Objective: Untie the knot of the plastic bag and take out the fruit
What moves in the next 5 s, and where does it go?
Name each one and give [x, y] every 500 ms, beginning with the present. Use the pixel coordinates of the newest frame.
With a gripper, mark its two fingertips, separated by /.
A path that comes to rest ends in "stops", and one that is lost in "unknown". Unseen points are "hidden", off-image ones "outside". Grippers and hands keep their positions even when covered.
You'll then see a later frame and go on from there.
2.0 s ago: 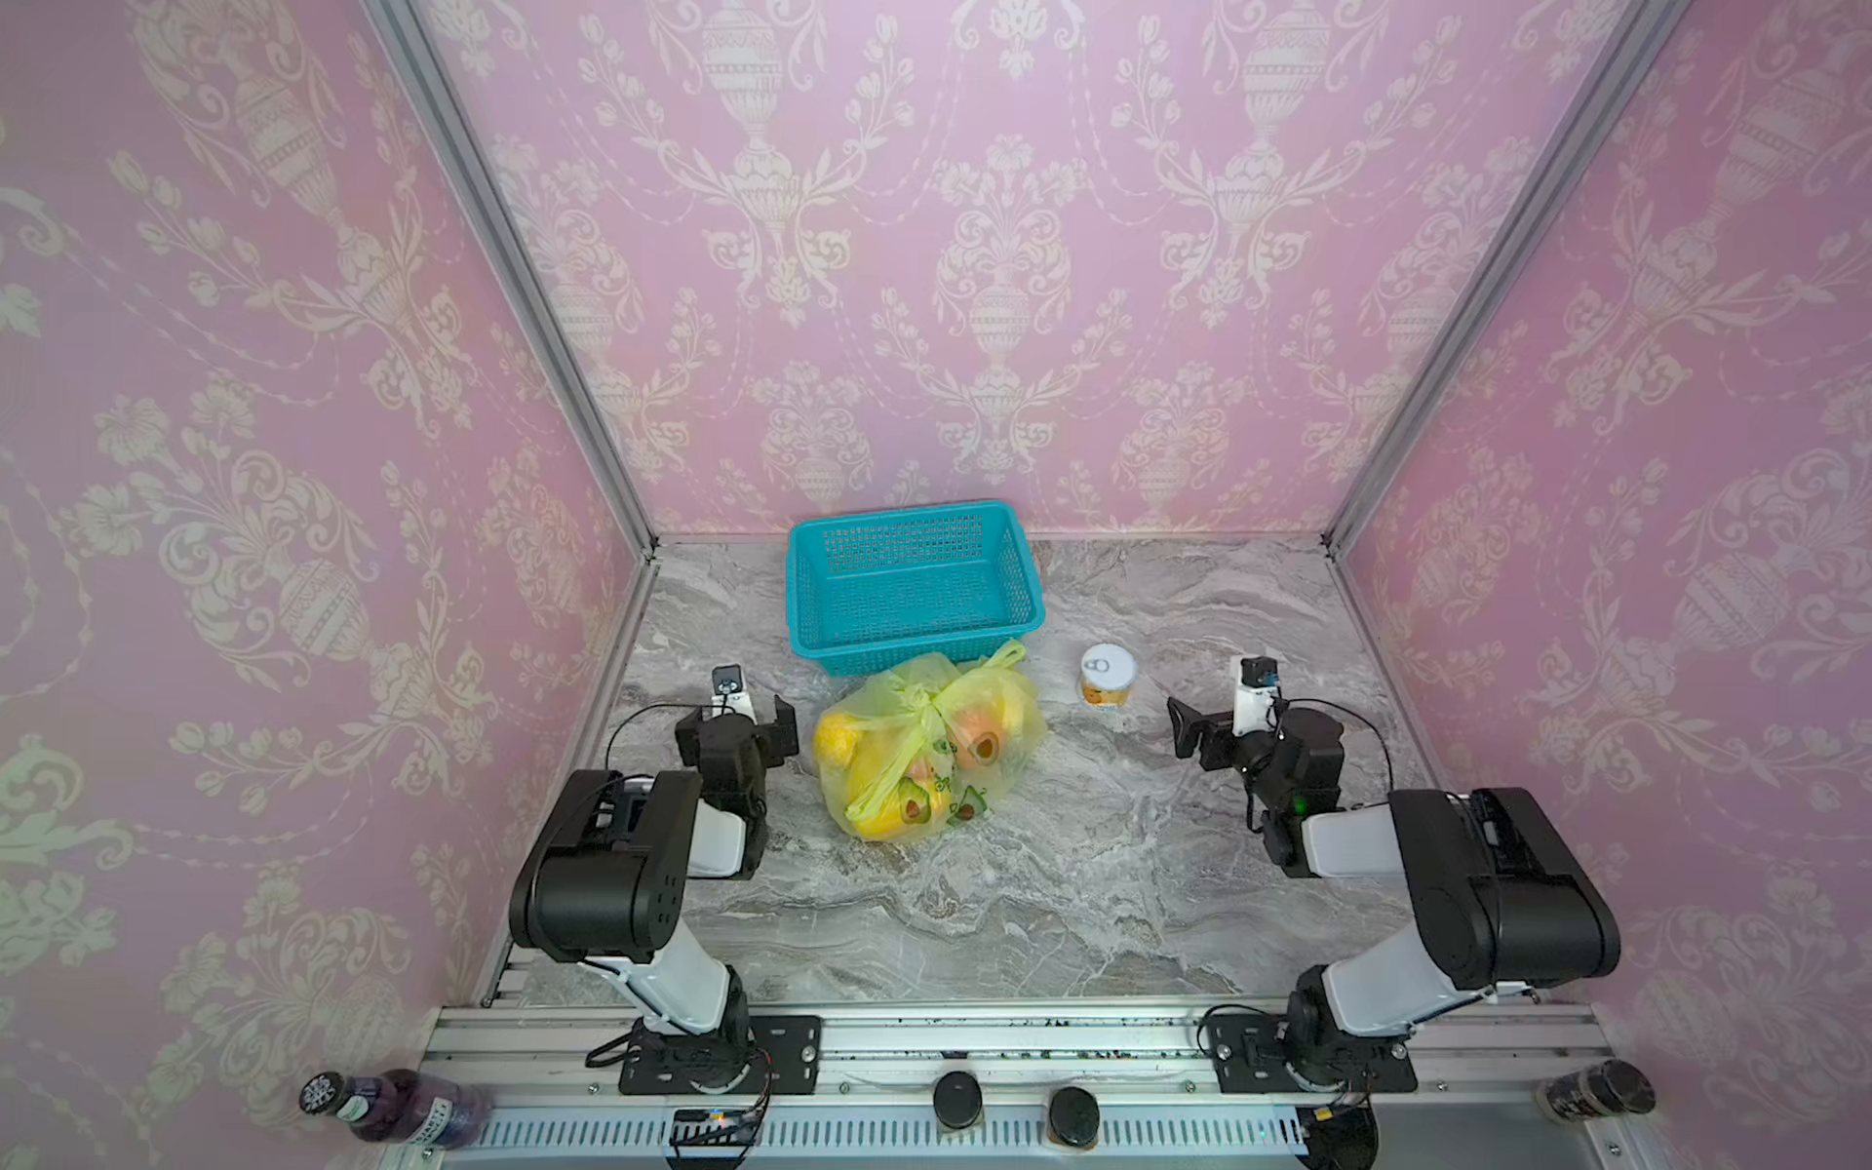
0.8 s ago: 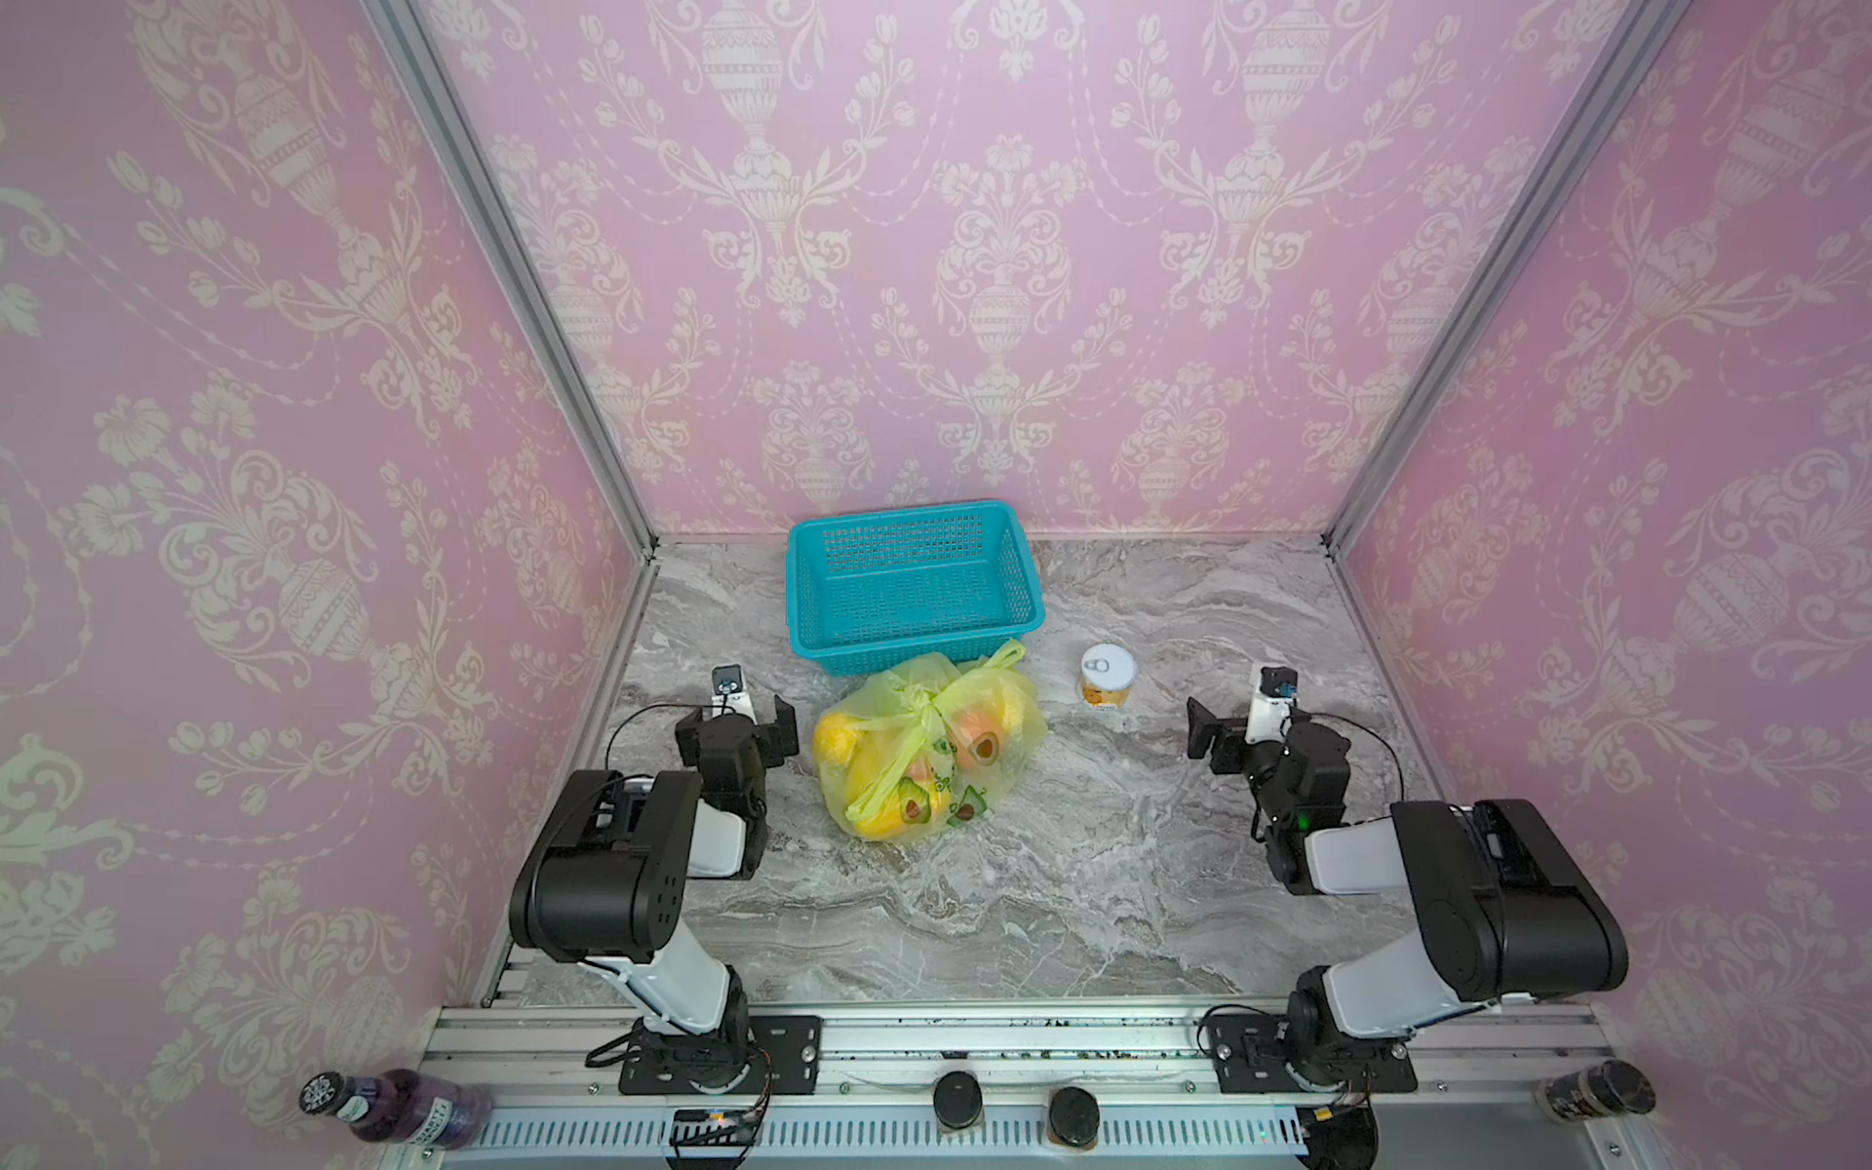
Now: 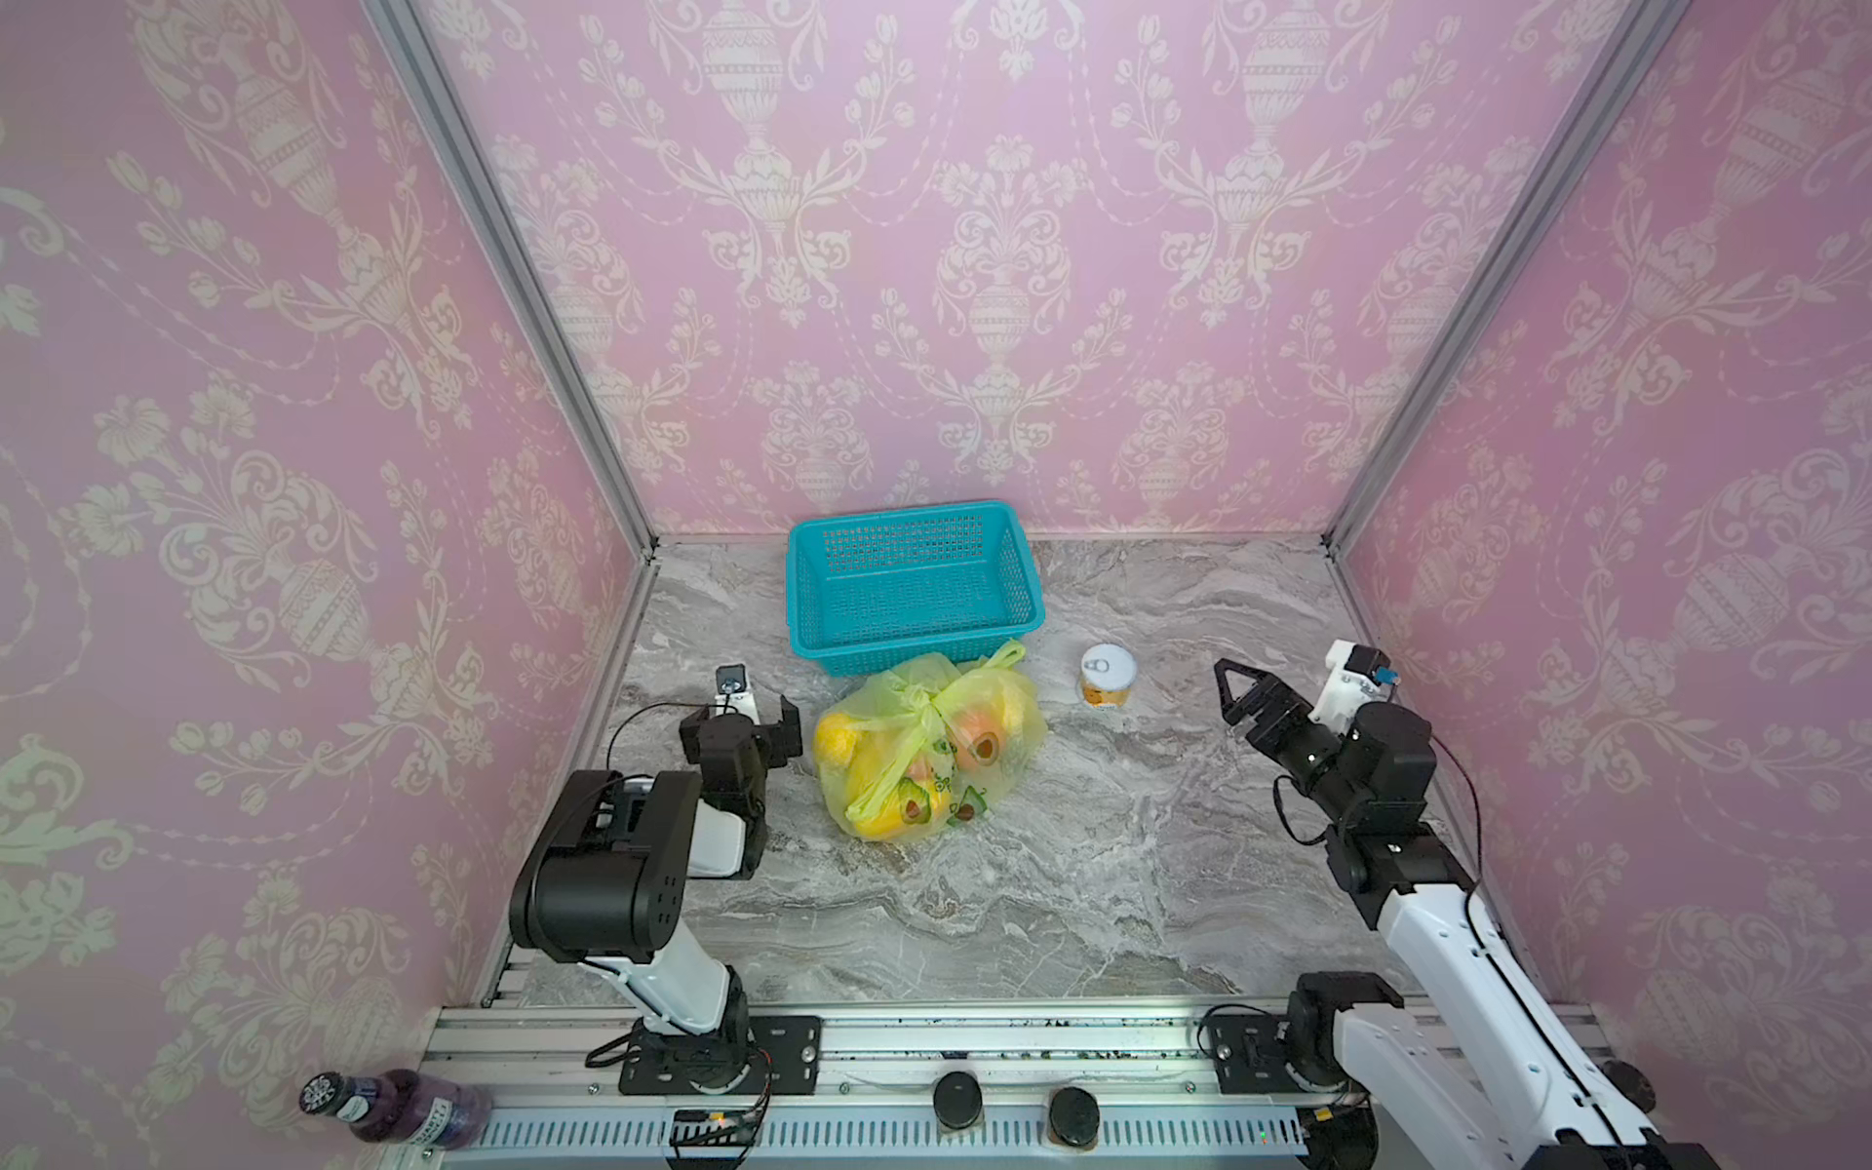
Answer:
orange fruit: [977, 731] [977, 731] [977, 735] [977, 739] [979, 743] [987, 745] [989, 746] [995, 744] [1002, 746] stops
robot's left gripper: [709, 708]/[781, 700] [646, 679]/[725, 647] [735, 693]/[785, 654] [803, 728]/[853, 706] [851, 725]/[901, 712] [876, 732]/[927, 722] [909, 727]/[922, 725] [917, 715]/[919, 714] [904, 710]/[926, 707] [936, 734]/[956, 732] [929, 710]/[931, 710]
robot's right gripper: [1219, 663]/[1262, 694] [1109, 720]/[1163, 717] [1031, 742]/[1091, 723] [952, 701]/[998, 685] [979, 703]/[981, 702] [1004, 730]/[1005, 730] [975, 738]/[1024, 722] [998, 728]/[999, 728] [1013, 732]/[1014, 731] [1011, 731]/[1012, 730] [1029, 734]/[1030, 734]

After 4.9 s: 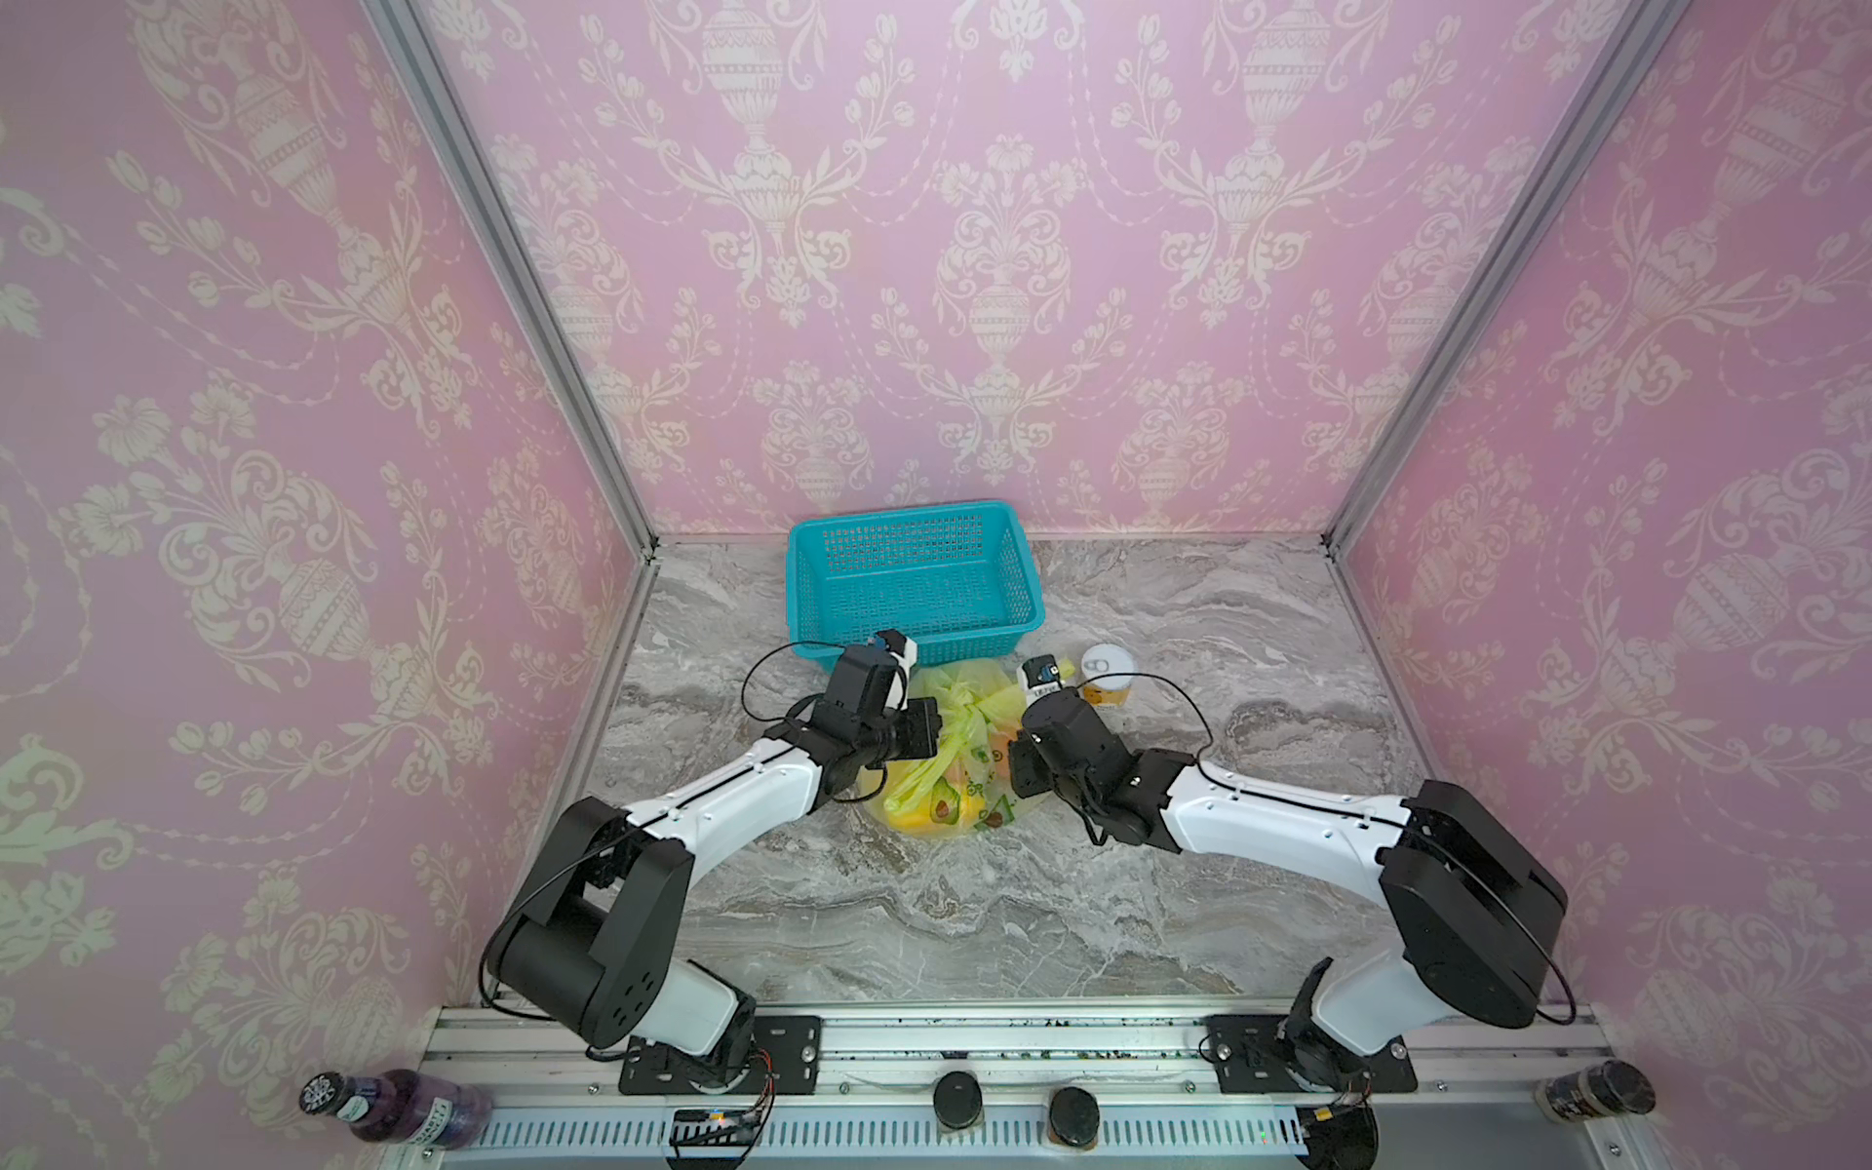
robot's left gripper: [939, 722]/[941, 722] [906, 707]/[908, 707] [866, 710]/[868, 709] [844, 710]/[845, 710] [838, 711]/[840, 711] [837, 712]/[839, 712] [836, 714]/[838, 713] [842, 714]/[843, 713] [836, 712]/[838, 712] [835, 713]/[837, 712] [820, 687]/[872, 690]
robot's right gripper: [1019, 735]/[1020, 735] [1049, 739]/[1050, 738] [1077, 745]/[1078, 745] [1090, 755]/[1091, 755] [1083, 758]/[1116, 756] [1000, 716]/[1063, 691] [1015, 736]/[1023, 731] [1066, 741]/[1067, 740] [1048, 736]/[1101, 724] [1008, 723]/[1055, 706] [1077, 718]/[1082, 718]

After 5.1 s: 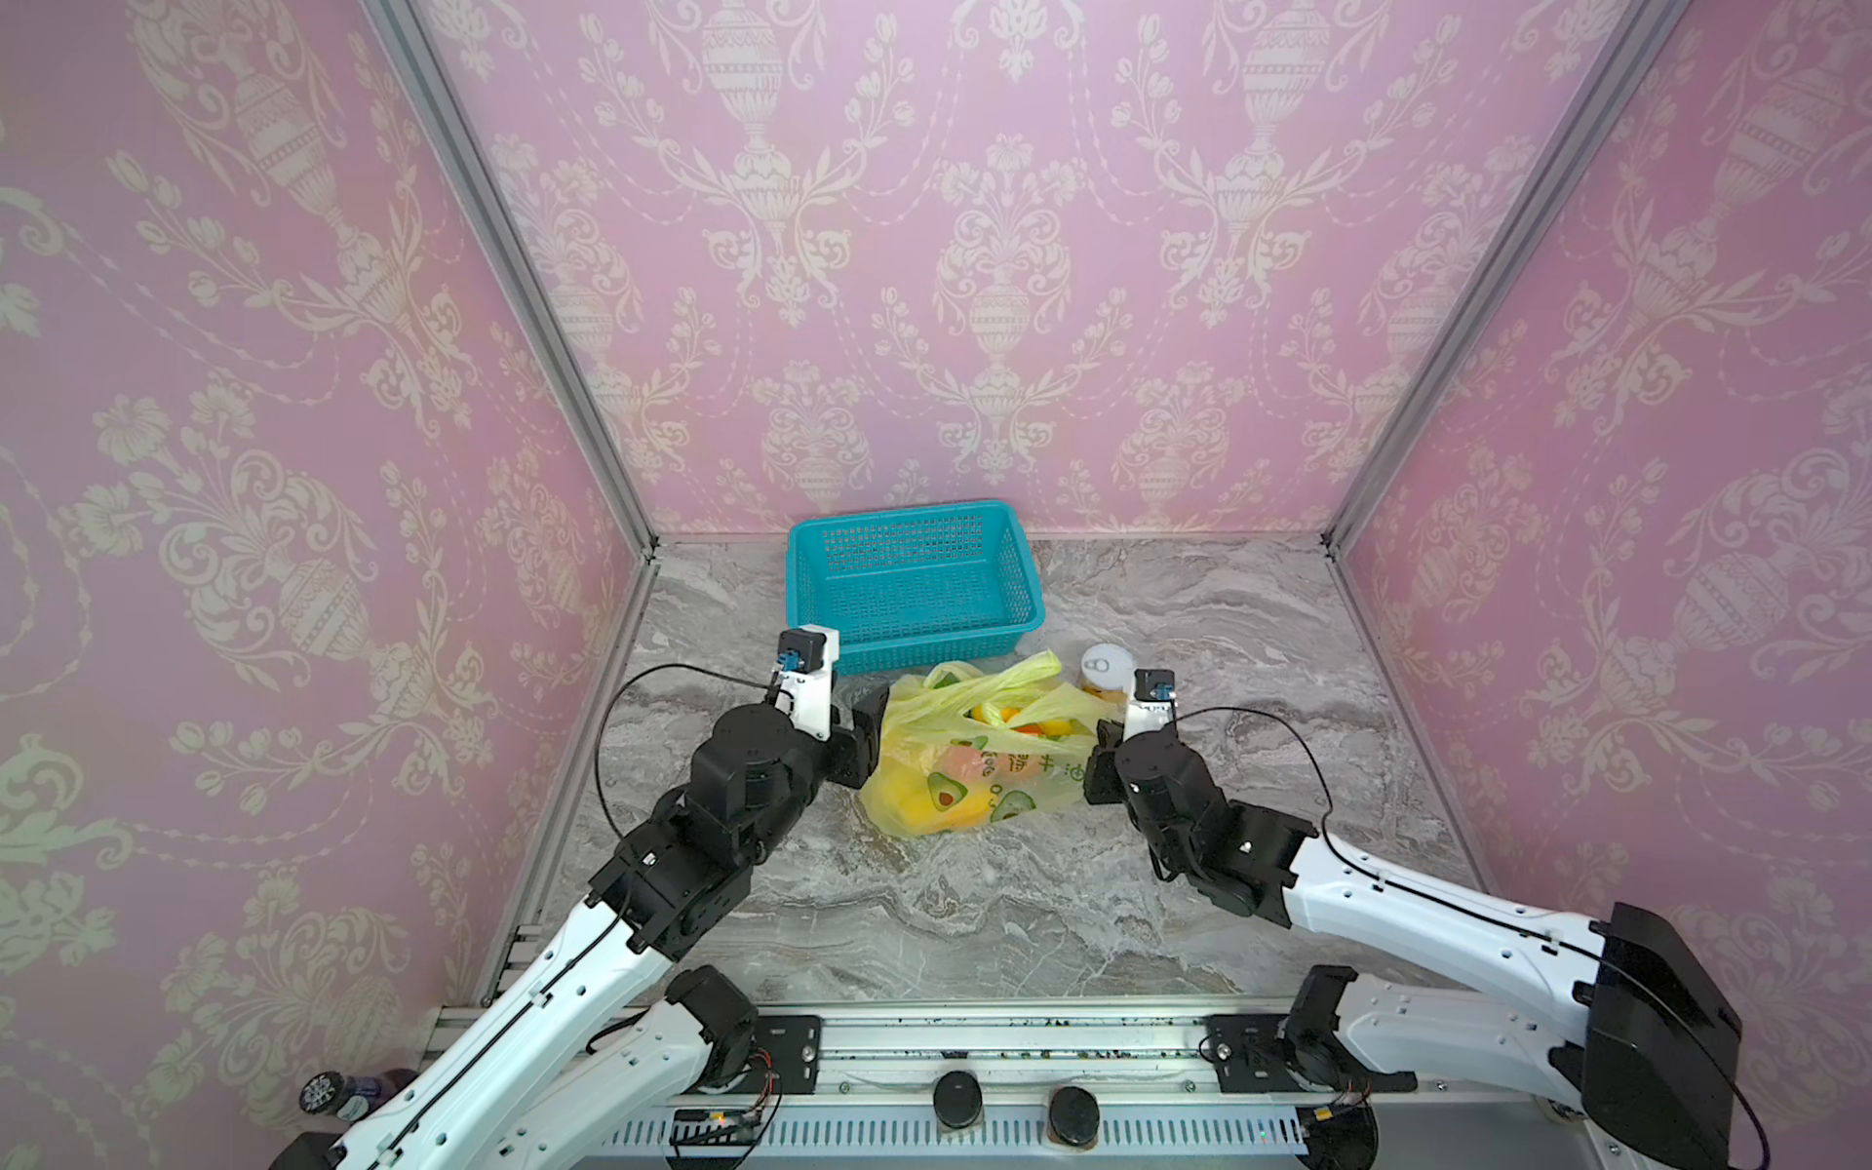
yellow plastic bag of fruit: [983, 746] [1000, 755] [1000, 752] [995, 750] [982, 746] [961, 739] [948, 760] [951, 760] [961, 769] stops
robot's left gripper: [838, 678]/[889, 691] [925, 723]/[963, 757] [990, 676]/[1007, 691] [1004, 652]/[1006, 653] [975, 659]/[977, 661] [807, 674]/[810, 675] [790, 650]/[851, 673] [962, 508]/[996, 538] [994, 672]/[1013, 697] [952, 724]/[977, 763] [949, 721]/[971, 759]
robot's right gripper: [1098, 725]/[1102, 724] [1121, 723]/[1122, 723] [1118, 723]/[1120, 723] [1081, 727]/[1139, 720] [1041, 682]/[1061, 675] [1077, 652]/[1078, 652] [1058, 694]/[1059, 694] [1082, 700]/[1083, 700] [1103, 712]/[1104, 712] [1097, 722]/[1098, 722] [1094, 726]/[1095, 726]

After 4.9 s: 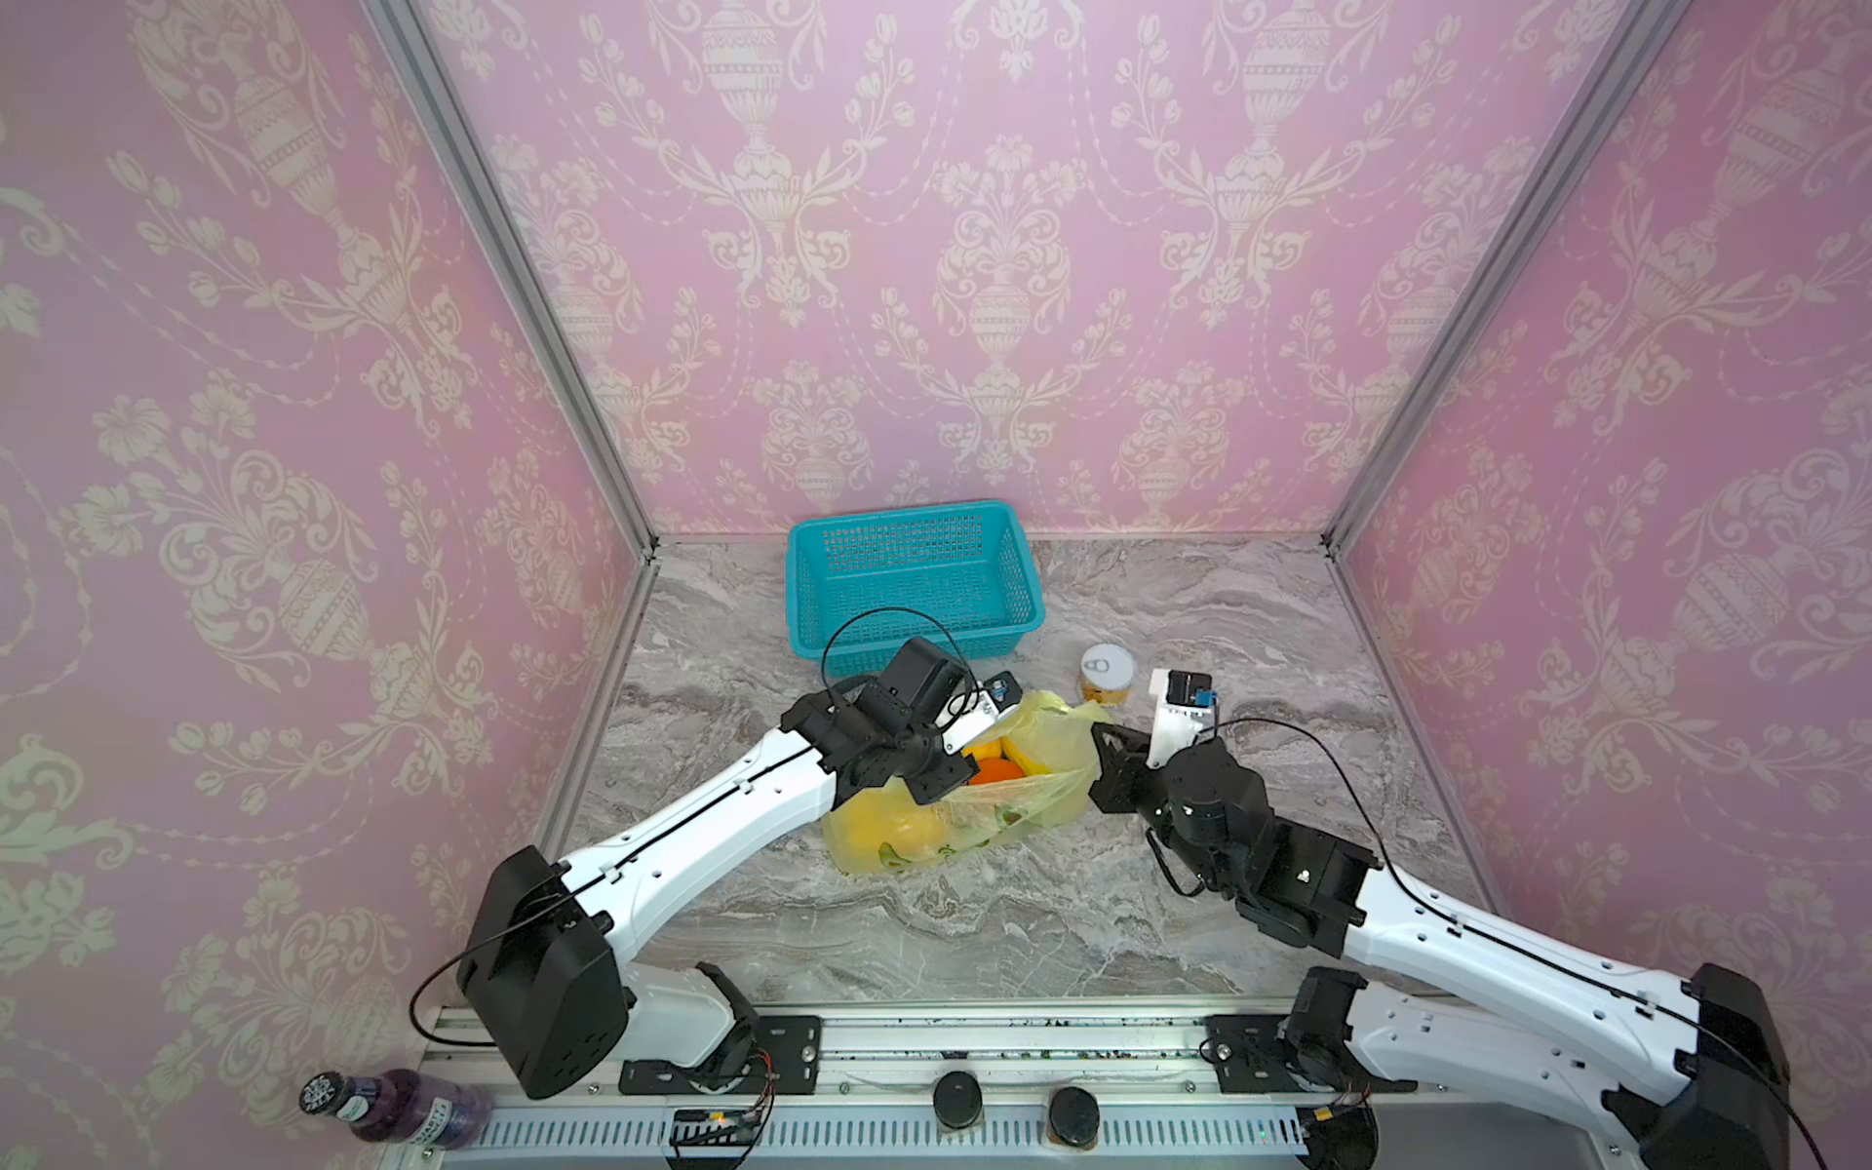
yellow plastic bag of fruit: [962, 781] [965, 775] [959, 763] [886, 752] [868, 798] [870, 822] [877, 822] [880, 822] [880, 822] [877, 822] [862, 825]
orange fruit: [997, 778] [997, 781] [1003, 784] [924, 775] [935, 791] [959, 804] stops
robot's left gripper: [944, 728]/[967, 769] [966, 734]/[967, 736] [911, 641]/[912, 643] [786, 607]/[788, 608] [805, 712]/[807, 712] [845, 737]/[847, 737] [822, 723]/[824, 723] [813, 722]/[814, 722] [829, 732]/[831, 732] [824, 730]/[831, 730] [800, 657]/[878, 669]
robot's right gripper: [1094, 726]/[1095, 726] [1096, 728]/[1097, 728] [1092, 737]/[1093, 737] [998, 731]/[999, 730] [1012, 723]/[1013, 723] [984, 760]/[1050, 738] [976, 794]/[1040, 773] [1048, 806]/[1077, 797] [1001, 817]/[1063, 774] [921, 820]/[947, 792] [976, 759]/[978, 758]

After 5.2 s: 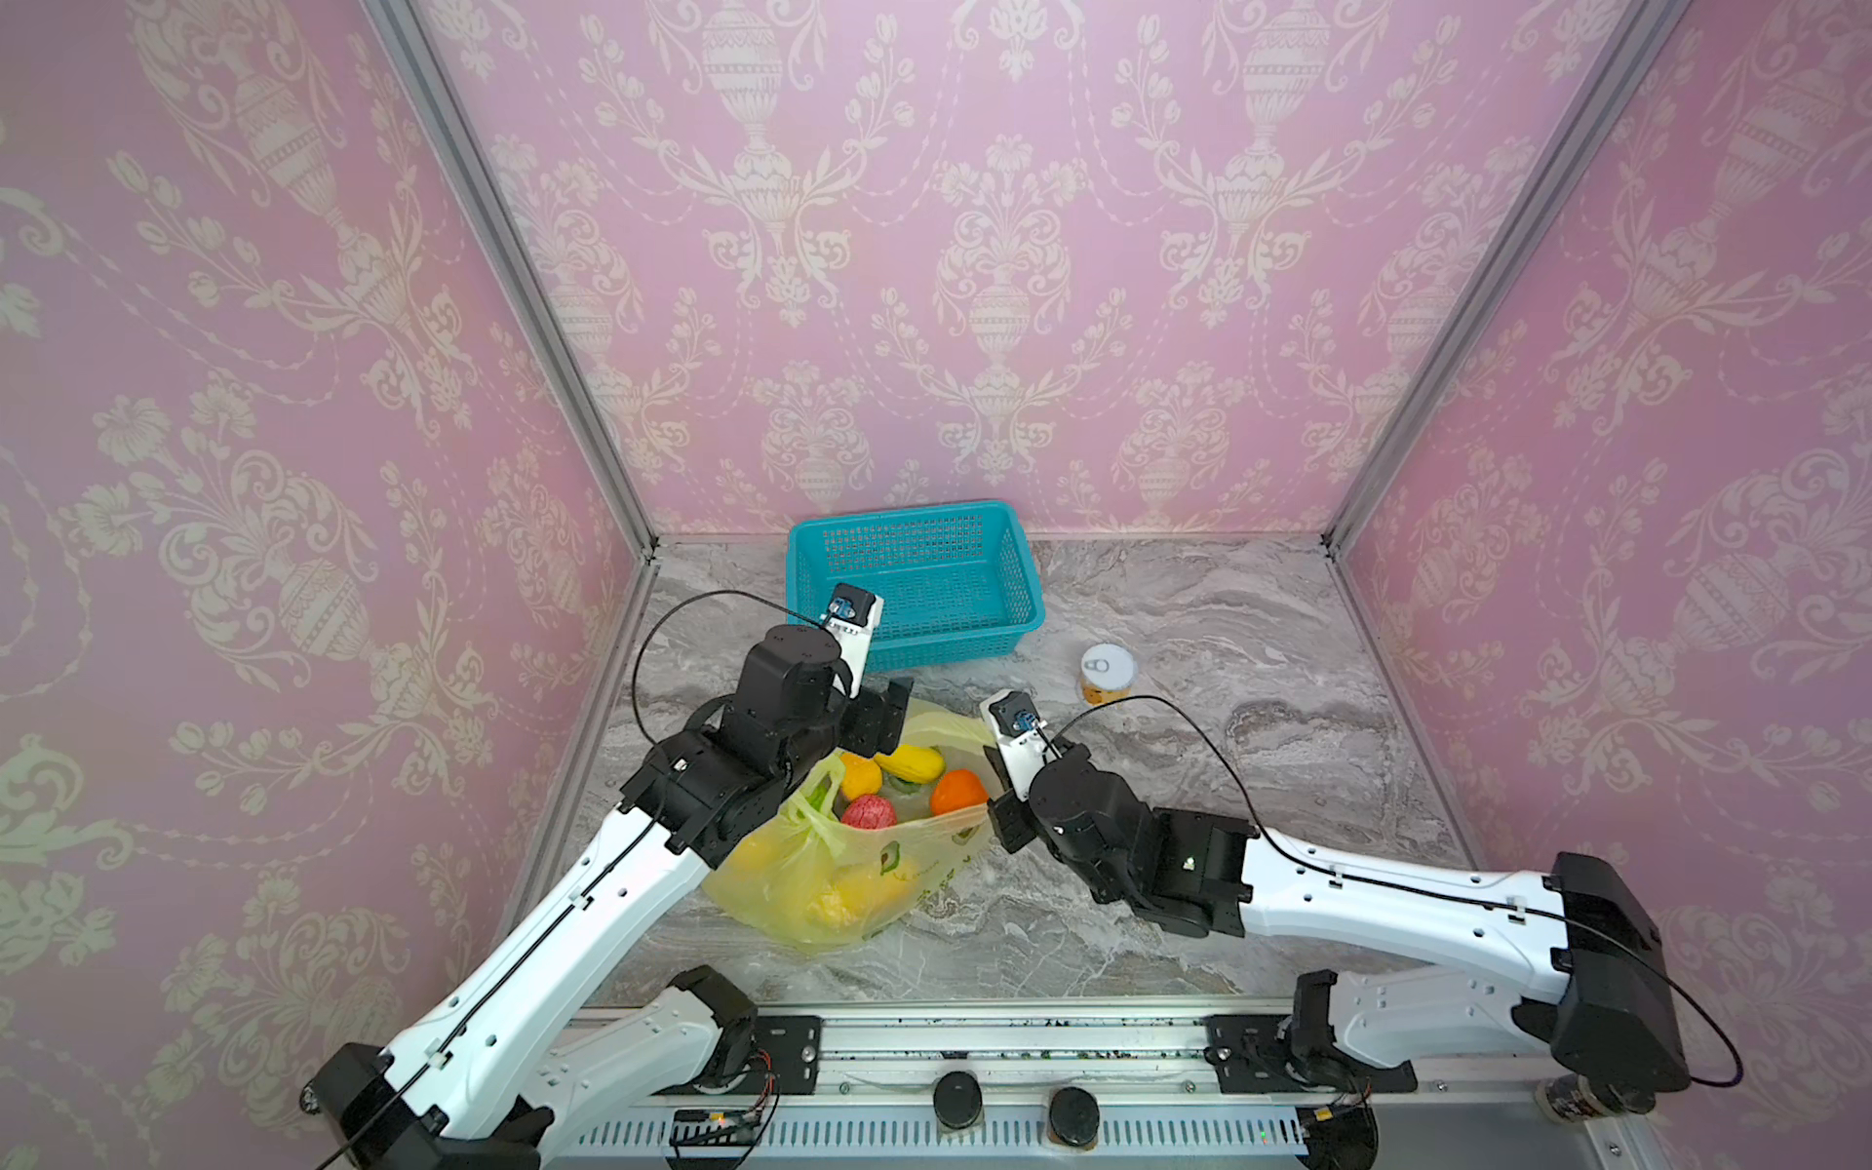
robot's left gripper: [844, 660]/[911, 685] [883, 713]/[936, 760] [870, 712]/[872, 714] [820, 645]/[823, 645] [841, 733]/[843, 733] [832, 728]/[834, 728] stops
robot's right gripper: [987, 748]/[989, 747] [1006, 728]/[1007, 727] [1020, 719]/[1021, 718] [962, 711]/[963, 710] [990, 738]/[1010, 727] [964, 791]/[984, 769] [905, 805]/[926, 784] [918, 784]/[944, 763] [917, 780]/[941, 763] [919, 819]/[979, 773] [918, 805]/[978, 765]

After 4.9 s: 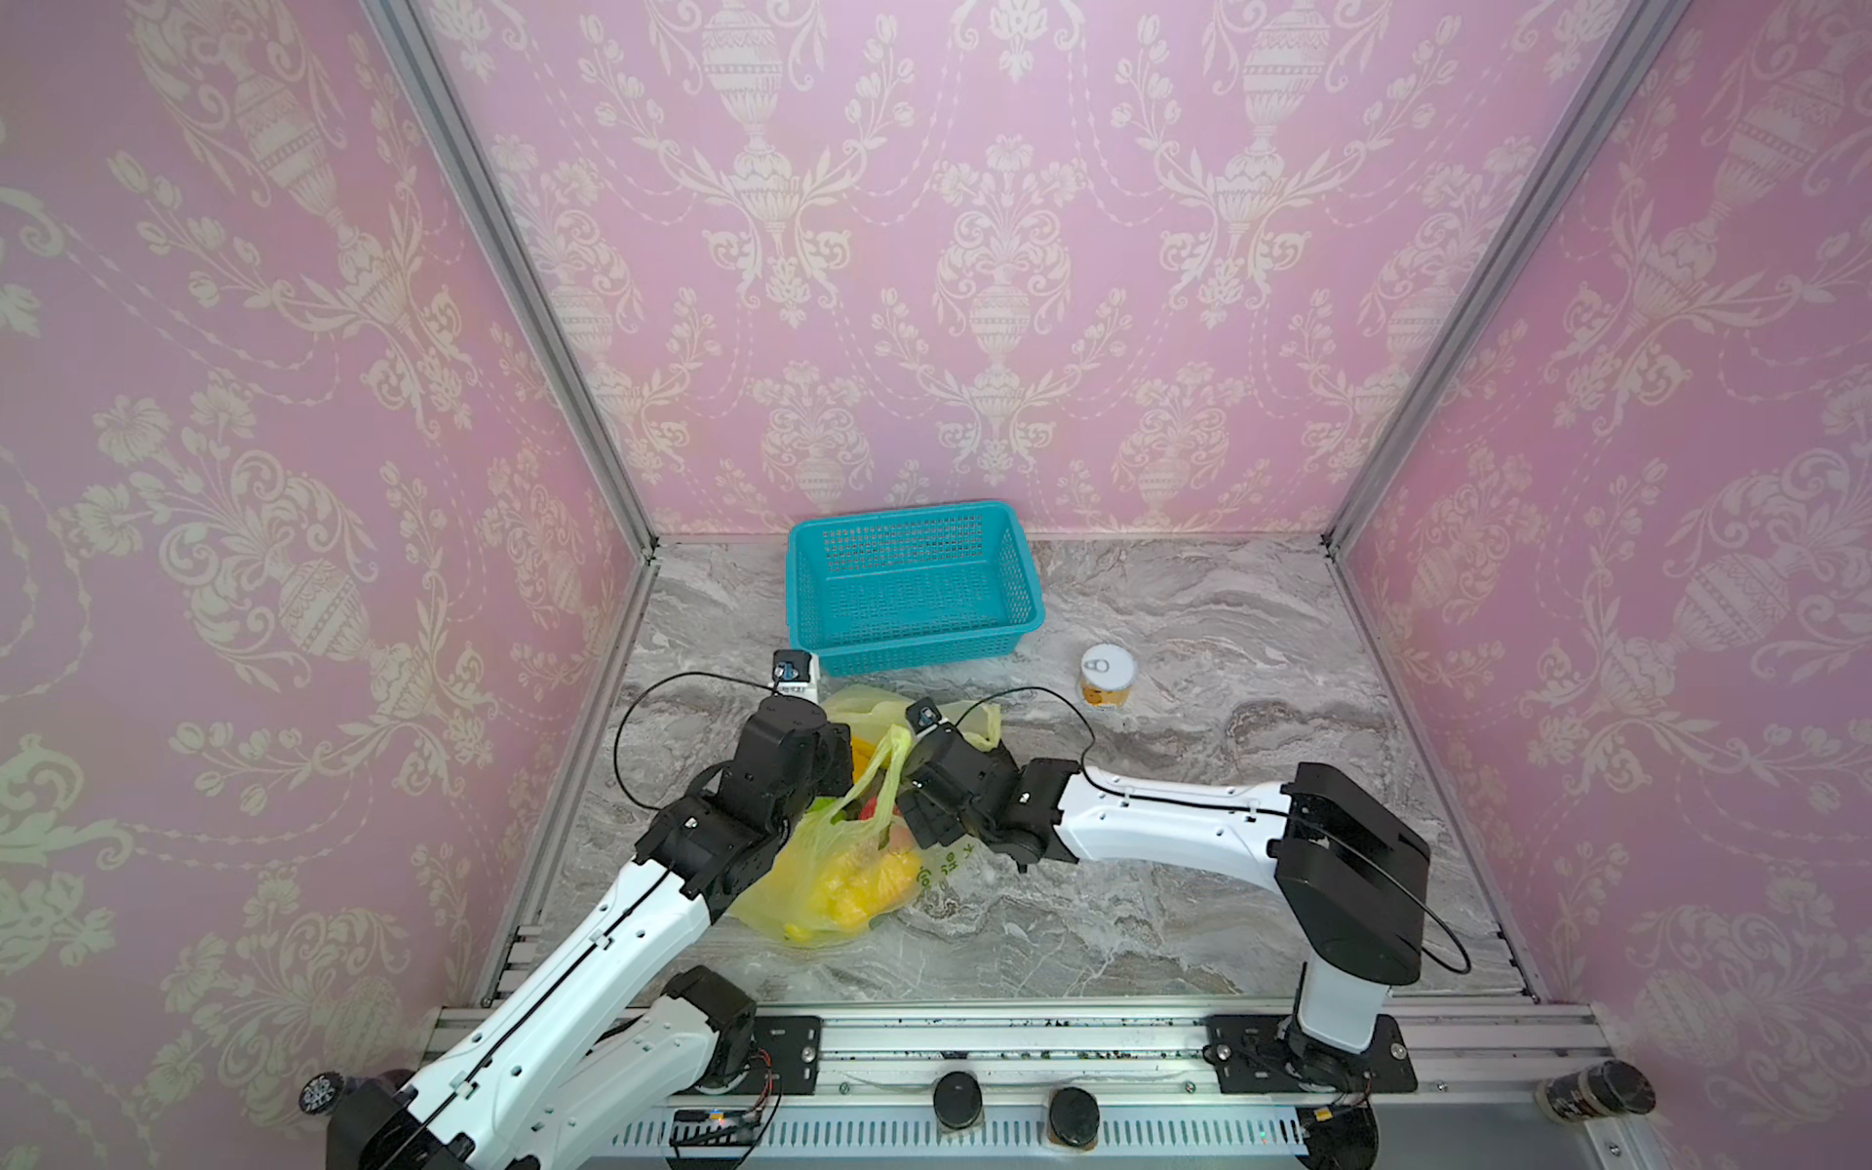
orange fruit: hidden hidden hidden hidden hidden hidden hidden [927, 787] [1006, 611] hidden hidden
robot's right gripper: [912, 799]/[973, 758] [930, 803]/[973, 775] [928, 790]/[960, 768] [911, 791]/[936, 774] [922, 783]/[965, 757] [927, 800]/[966, 776] [925, 807]/[962, 782] [916, 813]/[950, 785] [982, 624]/[1023, 614] [958, 587]/[994, 580] [1001, 643]/[1038, 634]

